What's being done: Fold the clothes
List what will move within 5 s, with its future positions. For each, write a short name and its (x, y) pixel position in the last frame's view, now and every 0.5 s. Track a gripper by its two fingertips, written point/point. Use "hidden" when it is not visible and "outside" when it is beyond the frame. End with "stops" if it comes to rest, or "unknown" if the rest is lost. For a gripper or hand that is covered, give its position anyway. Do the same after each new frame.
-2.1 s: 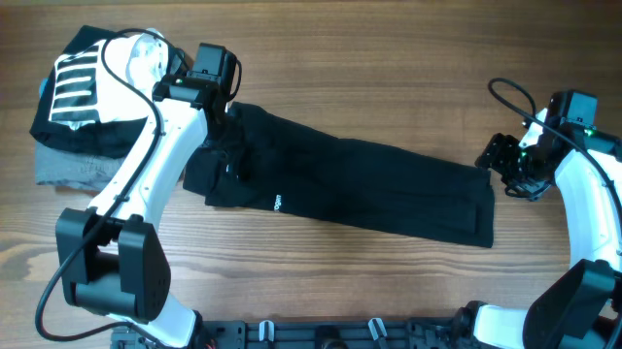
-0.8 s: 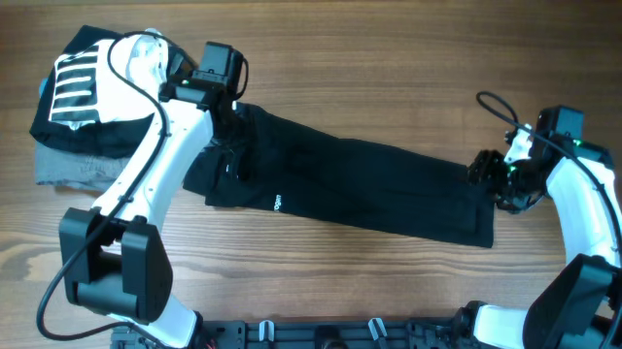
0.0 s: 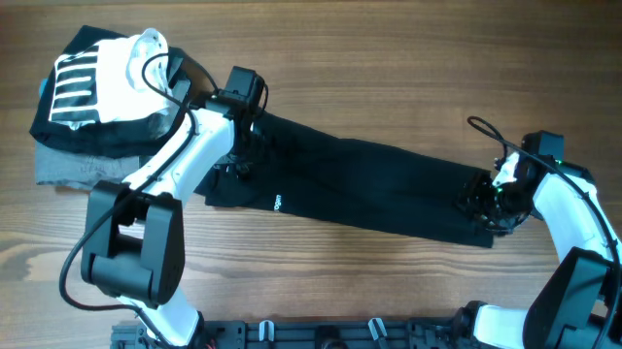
black pants: (335, 178) (335, 178) (333, 176) (348, 170) (321, 167) (317, 167) (317, 167) (359, 163) (373, 164) (361, 166) (361, 166)
robot's left gripper: (234, 159)/(263, 158) (233, 165)/(266, 163) (215, 142)/(260, 139) (213, 148)/(259, 144) stops
robot's right gripper: (452, 203)/(473, 220) (466, 190)/(493, 216) (452, 193)/(460, 199) (502, 168)/(503, 168) (390, 142)/(391, 142) (374, 151)/(406, 160) (391, 172)/(410, 177) (438, 171)/(439, 171) (405, 132)/(407, 132) (353, 152)/(364, 152) (336, 183)/(366, 172)

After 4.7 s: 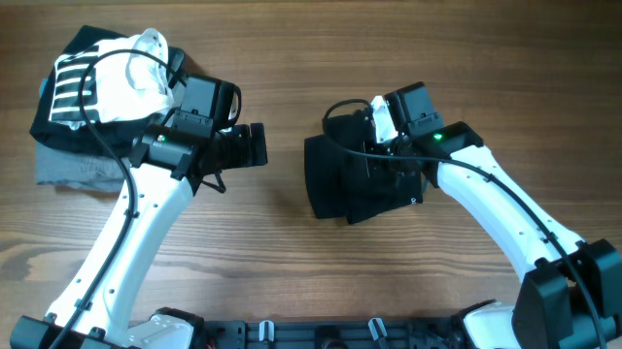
black pants: (361, 166) (361, 166) (361, 166) (361, 166) (361, 166) (361, 166) (358, 165) (344, 160) (333, 157) stops
robot's left gripper: (212, 148)/(260, 144) (212, 146)/(261, 143) (212, 146)/(261, 143) (216, 142)/(261, 139) (342, 148)/(342, 148) (299, 148)/(301, 148) (294, 127)/(312, 124) (263, 120)/(288, 121) (256, 127)/(281, 128) (295, 95)/(310, 99) (285, 136)/(295, 139)
robot's right gripper: (359, 162)/(365, 161) (331, 191)/(360, 178) (375, 172)/(377, 171) (350, 182)/(374, 173) (424, 135)/(453, 148) (402, 150)/(434, 159) (388, 152)/(427, 156) (361, 153)/(371, 153) (373, 117)/(397, 129) (410, 128)/(434, 136) (409, 132)/(434, 141)

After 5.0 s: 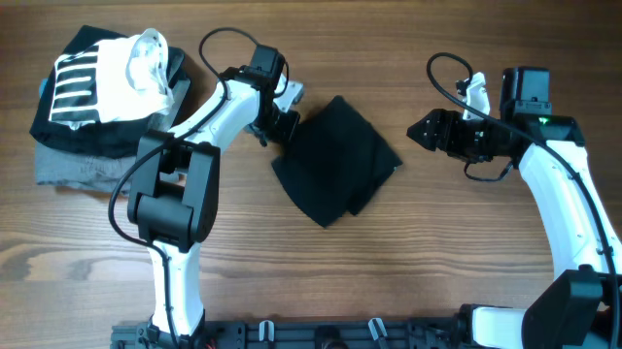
black pants: (336, 161) (344, 171) (347, 174) (348, 178) (232, 100) (123, 69) (101, 83) stops
robot's left gripper: (285, 136)/(295, 139) (284, 166)/(300, 166) (278, 151)/(314, 150) (328, 169)/(347, 169) (262, 112)/(264, 112) (86, 101)/(98, 85) (48, 117)/(83, 80) (215, 101)/(273, 119) (209, 99)/(269, 116) stops
robot's right gripper: (409, 132)/(434, 141) (418, 148)/(421, 149) (379, 187)/(379, 187) (379, 187)/(379, 187) (394, 158)/(395, 158) (395, 158)/(396, 158) (394, 154)/(395, 154) (385, 148)/(431, 127) (387, 153)/(435, 133) (391, 146)/(441, 130) (399, 180)/(450, 151)

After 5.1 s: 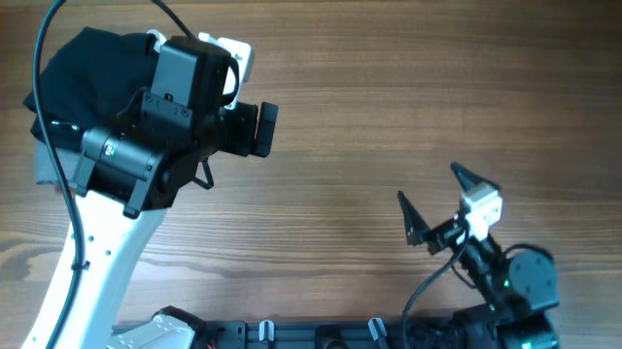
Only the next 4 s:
robot's left gripper: (209, 99)/(269, 117) (209, 99)/(269, 116) (209, 99)/(269, 116) (202, 51)/(267, 65) (124, 147)/(183, 140) (144, 174)/(198, 173) (161, 183)/(211, 182) stops
robot's right gripper: (399, 193)/(450, 165) (389, 206)/(435, 178) stops

